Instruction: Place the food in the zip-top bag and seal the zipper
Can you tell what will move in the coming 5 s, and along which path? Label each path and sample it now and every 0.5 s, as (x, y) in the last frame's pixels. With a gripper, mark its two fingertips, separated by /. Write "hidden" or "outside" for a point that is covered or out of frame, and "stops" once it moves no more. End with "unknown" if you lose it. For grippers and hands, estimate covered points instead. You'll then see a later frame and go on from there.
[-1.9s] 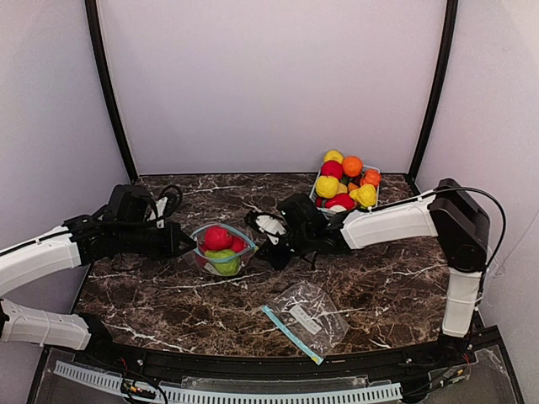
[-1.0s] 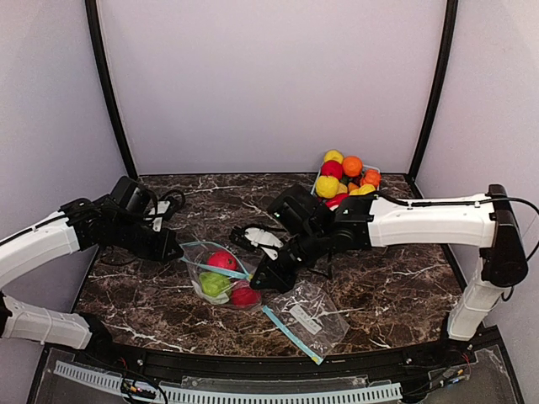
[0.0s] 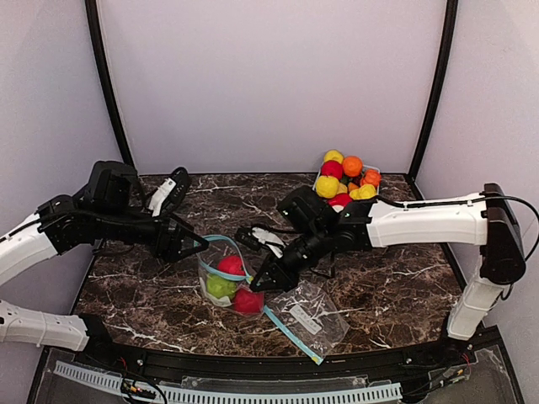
red toy fruit: (248, 300) (254, 299) (257, 294) stops
left gripper: (206, 247)/(208, 242) (237, 275)/(239, 268) (239, 276)/(241, 272) (235, 275)/(237, 272) (234, 273)/(236, 269) (236, 272)/(237, 268) (237, 271)/(238, 267) (238, 261)/(243, 256) (250, 271)/(255, 265) (257, 272)/(262, 267) (259, 268)/(261, 264)
right gripper: (251, 288)/(252, 284) (254, 284)/(255, 281) (255, 282)/(255, 278) (269, 273)/(268, 269) (270, 271)/(268, 266) (258, 272)/(257, 267) (254, 271)/(253, 267) (256, 270)/(255, 267) (259, 270)/(259, 266) (262, 269)/(261, 265) (264, 268)/(263, 264)

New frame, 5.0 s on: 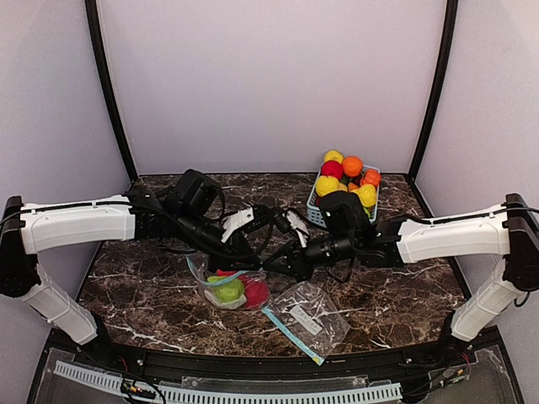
clear zip-top bag with blue zipper: (230, 282) (231, 283) (231, 283) (231, 283) (232, 282) (241, 280) (249, 277) (258, 274) (267, 271) (277, 268) (279, 268)
green toy cabbage: (227, 290) (230, 292) (229, 293) (229, 293) (231, 292) (241, 287) (251, 282) (261, 278) (271, 275) (281, 273) (282, 273)
red toy fruit: (229, 273) (232, 274) (232, 274) (232, 274) (232, 276) (235, 284) (238, 293) (246, 292) (255, 289) (265, 286) (266, 286)
red toy fruit: (255, 293) (258, 293) (258, 295) (258, 295) (259, 293) (267, 286) (276, 279) (283, 274) (290, 270) (298, 268) (300, 268)
left gripper: (259, 268)/(261, 264) (262, 268)/(264, 264) (260, 269)/(262, 266) (260, 269)/(262, 266) (260, 268)/(262, 264) (258, 262)/(260, 259) (256, 257)/(258, 254) (254, 258)/(256, 254) (252, 260)/(253, 257) (249, 265)/(250, 261) (245, 267)/(247, 263)
right gripper: (264, 268)/(263, 264) (268, 268)/(267, 264) (264, 271)/(263, 268) (264, 273)/(264, 270) (266, 271)/(265, 268) (276, 262)/(275, 258) (286, 252)/(286, 249) (297, 247)/(296, 244) (308, 244)/(307, 241) (318, 242)/(317, 239) (321, 243)/(320, 240)

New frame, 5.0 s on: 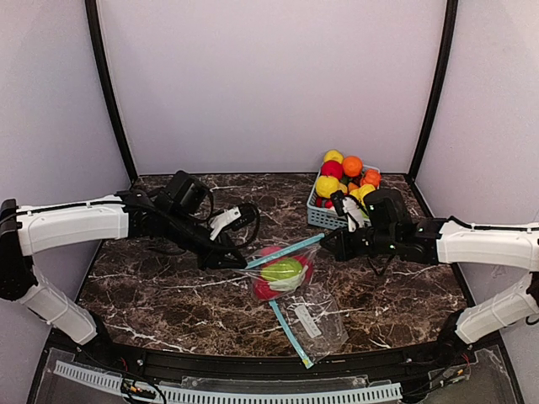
clear zip-top bag with blue zipper: (279, 268) (276, 268) (268, 260) (256, 255) stops
clear zip-top bag with white label: (310, 324) (310, 325) (310, 326) (310, 326) (310, 326) (310, 326) (310, 326) (310, 326) (309, 320) (317, 265) (306, 222)
green toy cabbage: (282, 274) (280, 272) (273, 263) (260, 257) stops
red toy fruit: (266, 286) (264, 286) (259, 280) (249, 277) stops
red toy fruit: (300, 268) (297, 268) (288, 259) (270, 253) (273, 256) stops
left gripper: (245, 267)/(247, 263) (242, 264)/(243, 261) (235, 262)/(236, 258) (224, 263)/(226, 260) (224, 264)/(226, 259) (217, 250)/(223, 243) (198, 244)/(203, 239) (193, 254)/(196, 249) (199, 264)/(203, 258) (219, 252)/(222, 245) (266, 264)/(269, 258)
right gripper: (321, 243)/(320, 240) (321, 243)/(320, 240) (305, 228)/(304, 225) (286, 222)/(286, 219) (282, 225)/(282, 220) (279, 223)/(281, 216) (305, 260)/(308, 254) (315, 295)/(317, 287) (317, 293)/(317, 289) (334, 236)/(334, 233) (328, 193)/(328, 189)

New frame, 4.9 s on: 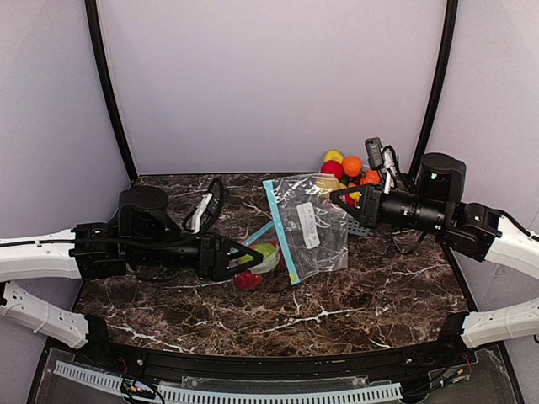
clear zip-top bag with white label: (309, 226) (298, 208) (296, 209) (297, 209) (297, 209) (299, 206) (300, 203) (298, 205) (288, 204) (277, 203) (267, 198)
left gripper: (260, 262)/(263, 255) (284, 271)/(286, 265) (283, 266)/(285, 261) (284, 264)/(286, 261) (281, 261)/(282, 257) (280, 258)/(280, 253) (281, 258)/(282, 254) (283, 257)/(284, 254) (284, 249)/(284, 246) (284, 240)/(284, 237) (285, 229)/(285, 226)
right gripper: (330, 198)/(330, 194) (321, 179)/(321, 175) (318, 179)/(318, 176) (316, 179)/(316, 176) (317, 178)/(317, 175) (320, 175)/(320, 172) (323, 173)/(323, 170) (320, 175)/(320, 172) (320, 184)/(320, 180) (319, 193)/(321, 189) (316, 206)/(318, 201)

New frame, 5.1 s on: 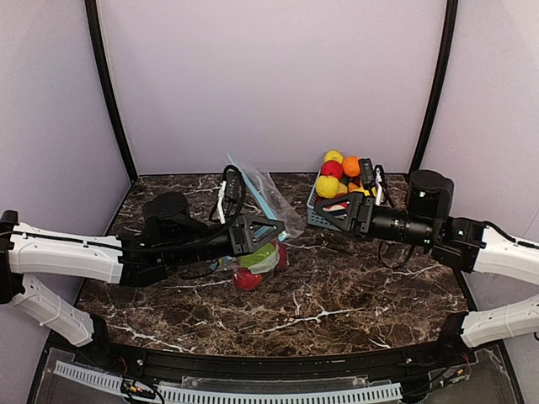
clear zip-top bag with white label: (266, 196) (256, 194) (249, 205) (245, 204) (250, 202) (251, 200) (254, 204) (254, 211) (275, 213) (303, 218) (311, 233)
left gripper: (285, 226)/(285, 223) (280, 218)/(280, 215) (272, 220)/(272, 217) (272, 221)/(272, 218) (271, 221)/(271, 218) (270, 219)/(270, 216) (269, 222)/(269, 218) (265, 221)/(265, 217) (249, 211)/(249, 205) (237, 207)/(239, 200) (248, 217)/(249, 205)
right gripper: (314, 209)/(316, 204) (291, 232)/(292, 226) (286, 231)/(303, 212) (264, 245)/(284, 224) (266, 238)/(281, 221) (265, 235)/(278, 219) (262, 236)/(271, 224) (264, 232)/(268, 226) (282, 219)/(284, 216) (306, 207)/(307, 204) (317, 209)/(317, 206)

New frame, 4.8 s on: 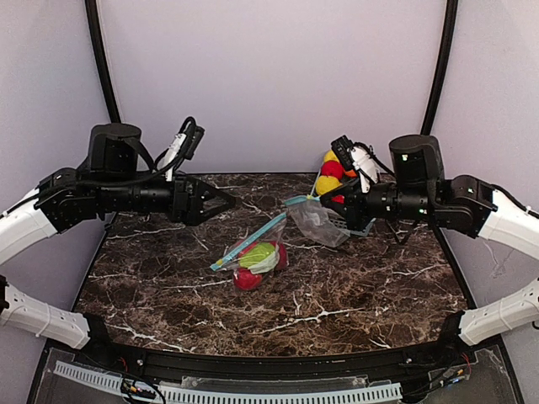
clear zip-top bag with white label: (318, 221) (303, 245) (293, 265) (296, 272) (294, 279) (290, 289) (295, 292) (304, 282) (314, 267) (323, 258) (323, 256)
left gripper: (232, 206)/(236, 199) (266, 230)/(264, 213) (292, 248)/(288, 228) (297, 249)/(298, 243) (297, 252)/(299, 249) (295, 262)/(297, 258) (299, 265)/(301, 261) (299, 259)/(301, 256) (292, 262)/(293, 258) (282, 269)/(283, 266) (275, 275)/(277, 271)
right gripper: (320, 201)/(320, 198) (314, 218)/(314, 215) (310, 230)/(309, 227) (310, 232)/(310, 226) (307, 242)/(309, 227) (303, 252)/(307, 238) (302, 251)/(301, 245) (310, 237)/(309, 233) (325, 218)/(325, 214) (337, 204)/(337, 201) (340, 200)/(340, 196)

